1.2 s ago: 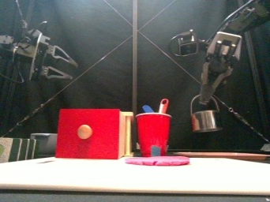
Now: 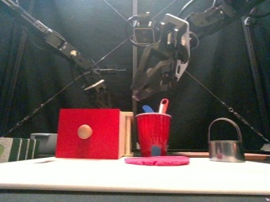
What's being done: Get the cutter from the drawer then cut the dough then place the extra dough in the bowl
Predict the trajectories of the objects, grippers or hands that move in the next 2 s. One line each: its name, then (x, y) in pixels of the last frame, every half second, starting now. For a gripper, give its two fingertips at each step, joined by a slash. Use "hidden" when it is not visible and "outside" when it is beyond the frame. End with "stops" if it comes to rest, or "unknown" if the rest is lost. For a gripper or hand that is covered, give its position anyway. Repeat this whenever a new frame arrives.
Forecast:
red drawer with wooden knob: (91, 134) (91, 134) (92, 134) (95, 134) (100, 135)
robot's left gripper: (108, 110)/(111, 112) (109, 120)/(108, 120) (115, 123)/(114, 123) (114, 126)/(113, 126) (114, 126)/(113, 125)
robot's right gripper: (130, 79)/(133, 90) (97, 106)/(98, 107) (79, 125)/(79, 125) (88, 129)/(88, 129) (96, 131)/(97, 131)

